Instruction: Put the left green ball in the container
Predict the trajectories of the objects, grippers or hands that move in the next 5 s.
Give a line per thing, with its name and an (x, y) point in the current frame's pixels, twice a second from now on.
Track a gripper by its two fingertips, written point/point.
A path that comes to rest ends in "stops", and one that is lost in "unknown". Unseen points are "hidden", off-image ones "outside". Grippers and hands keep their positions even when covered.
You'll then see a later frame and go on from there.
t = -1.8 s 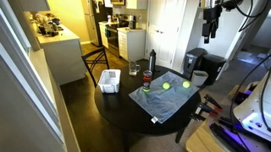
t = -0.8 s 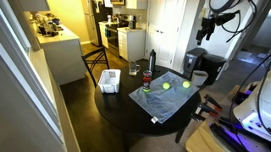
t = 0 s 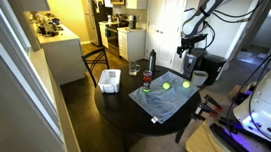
gripper: (190, 54)/(181, 58) (182, 59)/(174, 62) (181, 61)/(173, 64) (182, 61)/(174, 64) (175, 66)/(167, 70) (168, 72)/(161, 76) (169, 76)/(163, 80) (170, 78)/(163, 82) (170, 81)/(163, 84) (170, 83)/(164, 87) (172, 84)/(166, 87)

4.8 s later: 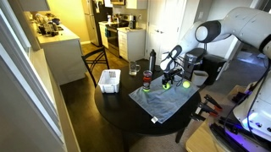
green tennis ball: (166, 86) (166, 85) (165, 85) (161, 79) (156, 72) (150, 67) (147, 65) (147, 67) (149, 69) stops
gripper: (172, 84)/(166, 88) (171, 83)/(165, 86) (167, 84)/(164, 86) (163, 78)/(159, 80) (158, 71)/(154, 72) (151, 64)/(147, 66) (149, 64)/(145, 66) (148, 65)/(144, 67) (151, 68)/(148, 71) stops

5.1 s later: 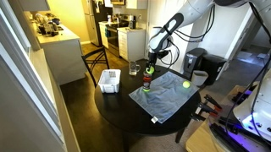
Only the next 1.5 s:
green tennis ball: (150, 70) (148, 75) (146, 84) (146, 84)

